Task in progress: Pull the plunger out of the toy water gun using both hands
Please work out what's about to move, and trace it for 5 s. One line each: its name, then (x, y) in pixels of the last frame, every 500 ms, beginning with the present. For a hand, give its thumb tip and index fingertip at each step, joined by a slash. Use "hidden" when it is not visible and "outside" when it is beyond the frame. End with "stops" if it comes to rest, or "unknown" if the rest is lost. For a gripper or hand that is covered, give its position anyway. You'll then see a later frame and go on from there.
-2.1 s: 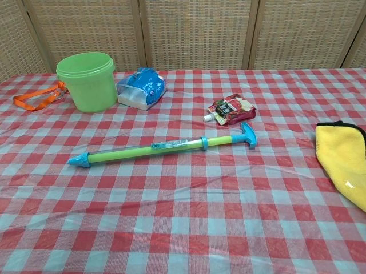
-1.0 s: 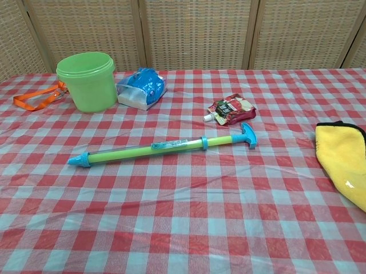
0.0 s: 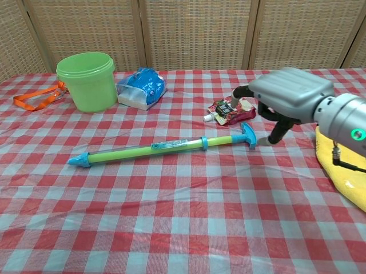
green and blue toy water gun: (166, 147) (166, 147) (166, 147) (166, 147) (166, 149) (166, 155) (174, 151) (185, 135) (188, 125) (192, 122) (198, 121)
left robot hand: outside outside outside outside outside outside outside outside outside (62, 136)/(71, 98) (93, 144)/(98, 117)
right robot hand: (258, 142)/(233, 106) (240, 137)/(224, 119) (239, 140)/(226, 126) (241, 144)/(231, 132) (241, 146)/(234, 135) (243, 142)/(239, 133) (252, 125)/(248, 116) (260, 108)/(257, 99) (260, 106)/(258, 95) (264, 106)/(262, 95) (270, 106)/(268, 95)

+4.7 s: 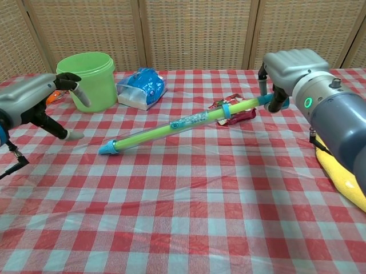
green and blue toy water gun: (194, 122) (201, 120) (208, 118) (213, 116) (215, 116) (215, 116) (214, 115) (214, 105) (210, 102) (209, 103) (217, 100)
left robot hand: (82, 135)/(89, 105) (101, 150)/(104, 125) (116, 143)/(116, 122) (127, 145)/(127, 126) (136, 142)/(137, 127) (140, 141)/(141, 129) (139, 141)/(139, 129) (135, 132)/(136, 119) (114, 131)/(115, 118) (94, 134)/(95, 120) (91, 131)/(93, 118)
right robot hand: (266, 106)/(264, 95) (273, 106)/(272, 94) (279, 104)/(277, 93) (283, 103)/(281, 92) (286, 103)/(284, 92) (287, 104)/(285, 93) (287, 102)/(285, 92) (290, 94)/(290, 82) (300, 87)/(300, 76) (319, 85)/(320, 74) (339, 82)/(340, 70)

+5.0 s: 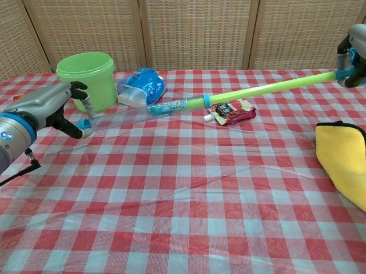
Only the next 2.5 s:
green and blue toy water gun: (217, 100) (221, 103) (225, 106) (224, 117) (219, 124) (219, 124)
left robot hand: (91, 131)/(93, 118) (91, 136)/(92, 122) (90, 140)/(91, 127) (86, 147)/(91, 112) (72, 146)/(83, 85) (28, 119)/(31, 60)
right robot hand: (339, 82)/(340, 70) (350, 80)/(352, 69) (361, 82)/(362, 72) outside outside outside

